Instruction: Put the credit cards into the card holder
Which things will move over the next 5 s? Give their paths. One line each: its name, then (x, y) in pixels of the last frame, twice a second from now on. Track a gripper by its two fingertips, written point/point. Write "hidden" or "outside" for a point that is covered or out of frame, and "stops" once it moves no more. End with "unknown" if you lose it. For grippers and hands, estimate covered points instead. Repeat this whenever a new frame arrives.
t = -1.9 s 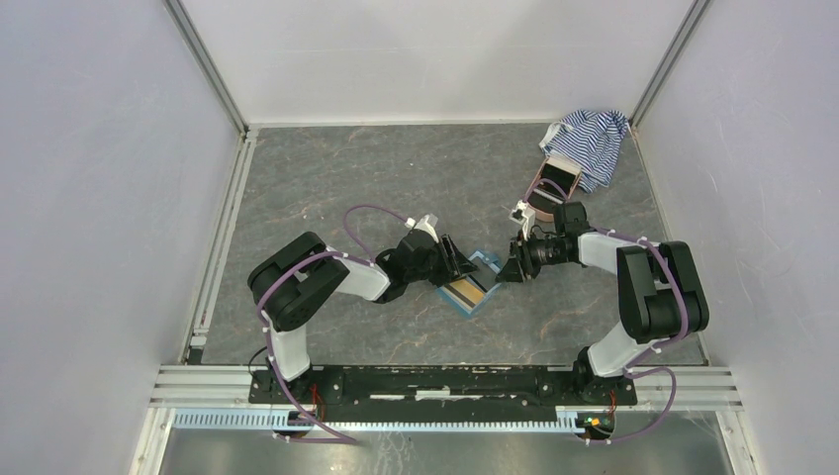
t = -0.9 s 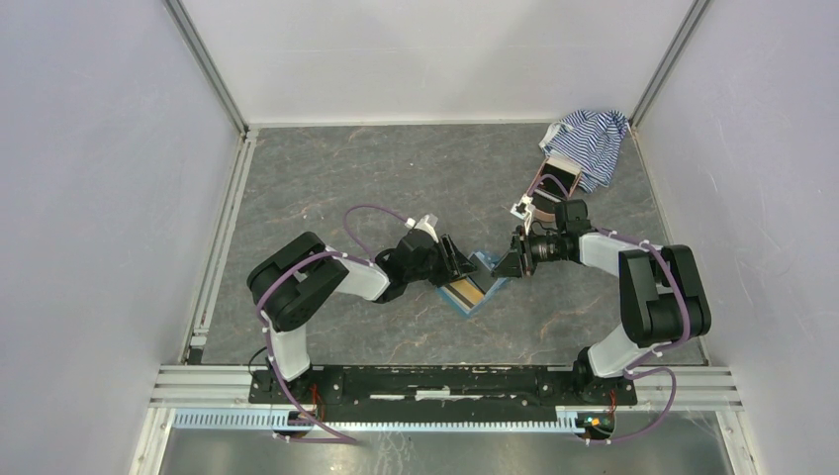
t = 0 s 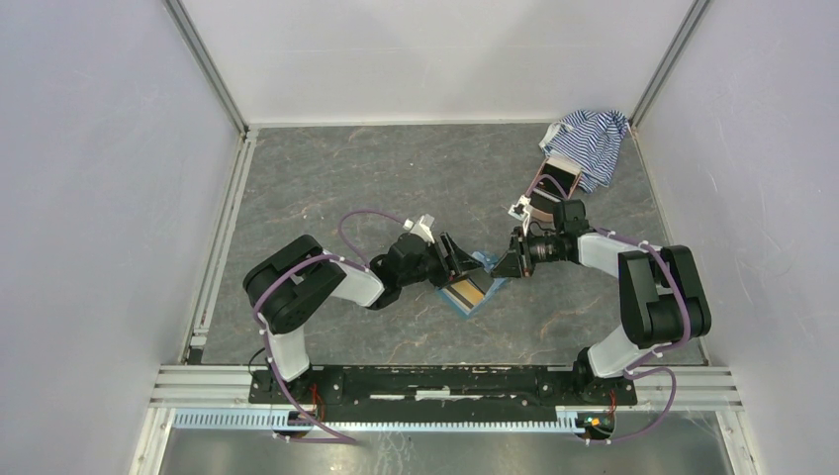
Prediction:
black credit card: (477, 278) (476, 279) (474, 281) (472, 282) (471, 283) (468, 285) (467, 286) (465, 287) stops
robot's left gripper: (469, 275)/(482, 266) (469, 275)/(482, 266) (468, 277)/(481, 268) (467, 279)/(481, 270) (467, 279)/(478, 272) (466, 280)/(476, 273) (466, 280)/(476, 274) (464, 282)/(475, 274) (461, 283)/(473, 275) (456, 286)/(465, 279) (451, 292)/(459, 286)
robot's right gripper: (489, 274)/(491, 271) (487, 278)/(488, 275) (485, 282)/(487, 278) (484, 284)/(485, 279) (482, 285)/(483, 279) (485, 280)/(487, 274) (487, 273)/(489, 267) (480, 288)/(480, 286) (476, 292)/(476, 290) (476, 292)/(476, 290) (473, 298)/(473, 295)

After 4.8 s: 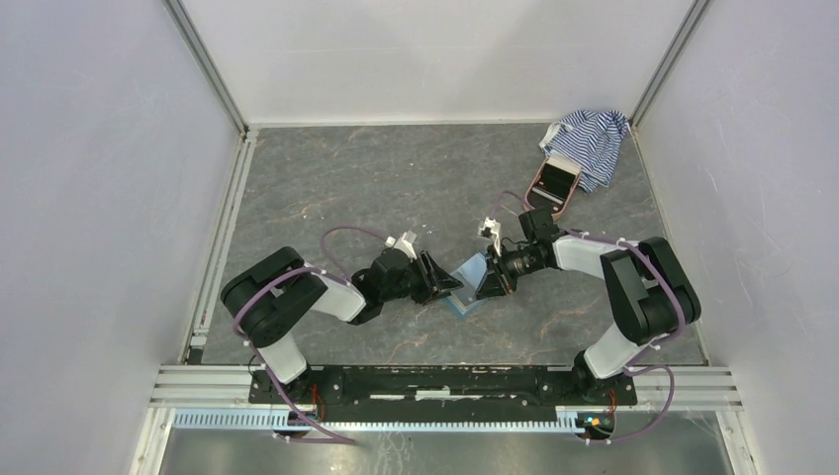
robot's left gripper: (453, 290)/(461, 284) (450, 292)/(459, 286) (434, 280)/(444, 274) (407, 253)/(427, 250) (405, 260)/(426, 258) (406, 263)/(427, 261) stops
robot's right gripper: (475, 296)/(476, 294) (467, 303)/(468, 300) (468, 294)/(467, 289) (523, 238)/(528, 228) (549, 180)/(557, 167) (551, 179)/(555, 157) (547, 190)/(550, 170) (543, 196)/(549, 173) (542, 194)/(548, 174) (543, 191)/(546, 180) (544, 187)/(546, 183)

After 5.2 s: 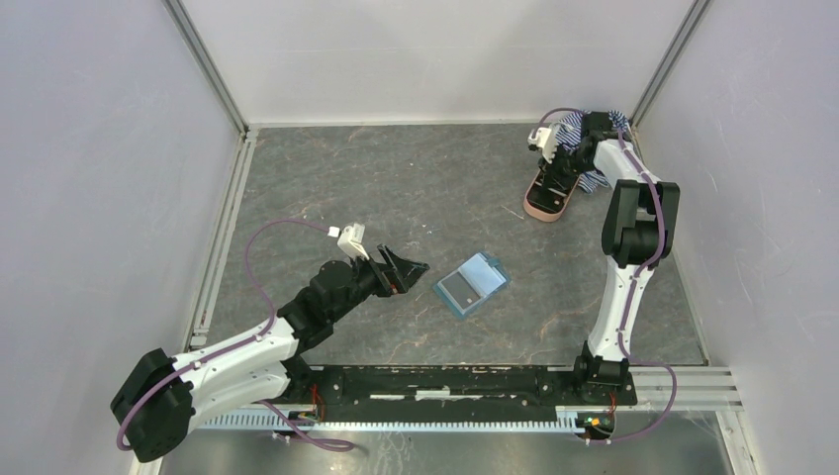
robot's right gripper: (545, 185)/(546, 183) (548, 180)/(548, 179) (554, 171)/(555, 169) (556, 180)/(562, 171) (561, 169)/(572, 152) (562, 181)/(573, 164) (564, 178)/(577, 157) (557, 173)/(569, 150) (560, 174)/(571, 154) stops

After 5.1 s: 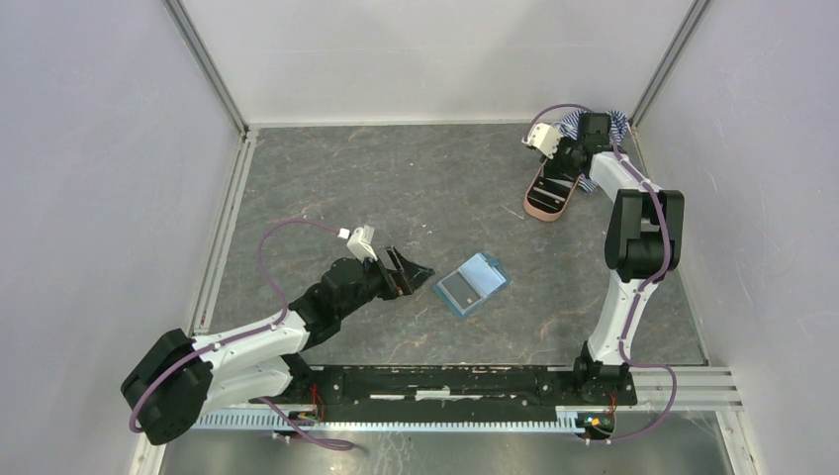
black credit card: (560, 172) (560, 172) (561, 170) (563, 168) (563, 167) (562, 168) (553, 175) (526, 219) (512, 258) (495, 264) (481, 262)
robot's left gripper: (410, 275)/(431, 270) (410, 274)/(431, 270) (410, 274)/(431, 270) (410, 274)/(431, 270) (411, 272)/(432, 268) (416, 270)/(435, 265) (426, 266)/(440, 263) (437, 262)/(447, 263) (446, 272)/(458, 273) (443, 275)/(458, 273) (443, 283)/(459, 279)
robot's right gripper: (564, 167)/(568, 158) (564, 167)/(565, 164) (564, 169)/(564, 169) (565, 168)/(565, 168) (567, 169)/(567, 169) (568, 171)/(568, 171) (561, 172)/(561, 172) (535, 217)/(535, 217) (521, 261)/(521, 261) (507, 277)/(507, 277) (486, 253)/(486, 253)

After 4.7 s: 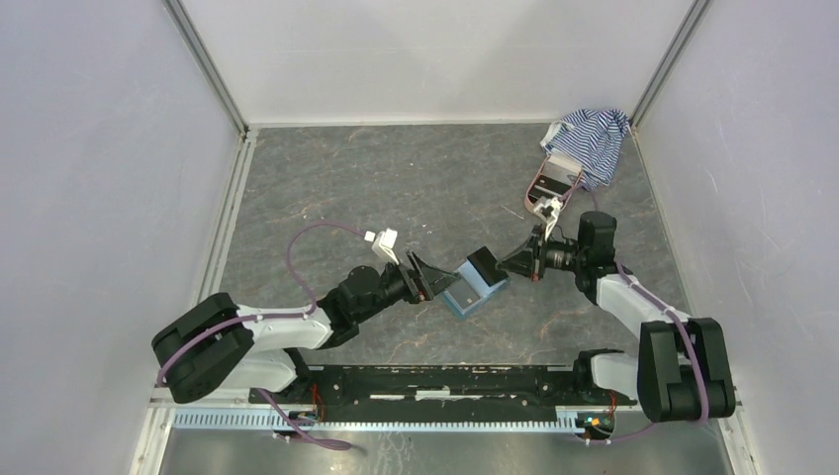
black credit card: (488, 266) (476, 259) (476, 267) (476, 275) stops
robot's left gripper: (442, 278)/(458, 275) (444, 287)/(457, 284) (448, 289)/(455, 287) (450, 292)/(457, 290) (453, 292)/(460, 290) stops
robot's right gripper: (496, 264)/(496, 264) (485, 256)/(485, 256) (484, 268)/(484, 268) (484, 273)/(484, 273) (487, 274)/(487, 274) (489, 271)/(489, 271) (488, 270)/(488, 270) (488, 269)/(488, 269) (486, 273)/(486, 273) stops

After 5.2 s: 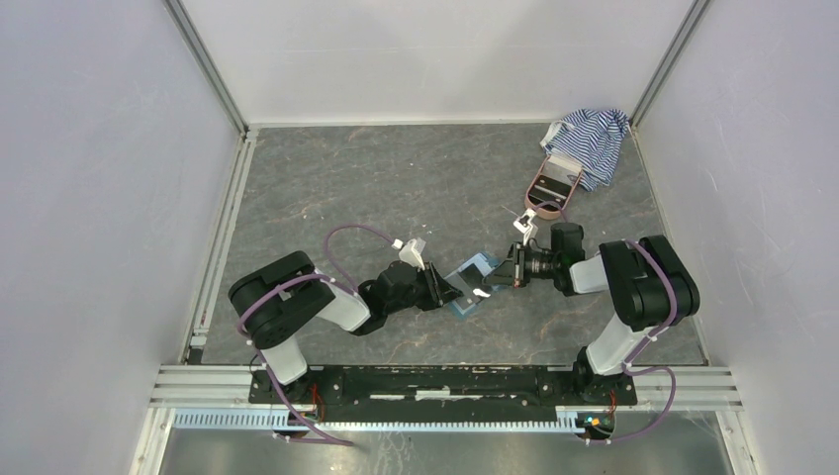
black credit card: (475, 279) (472, 281) (469, 283) (466, 284) (464, 284) (463, 285) (459, 290) stops
robot's left gripper: (458, 294)/(461, 293) (458, 294)/(461, 293) (457, 293)/(460, 292) (456, 290)/(460, 289) (437, 288)/(442, 286) (437, 299)/(442, 297) stops
robot's right gripper: (483, 280)/(483, 280) (478, 277)/(478, 277) (476, 281)/(476, 281) (473, 282)/(473, 282) (473, 282)/(473, 282) (468, 284)/(468, 284) (465, 288)/(465, 288) (463, 290)/(463, 290) (463, 277)/(464, 275) (464, 278)/(464, 278) (462, 284)/(462, 284)

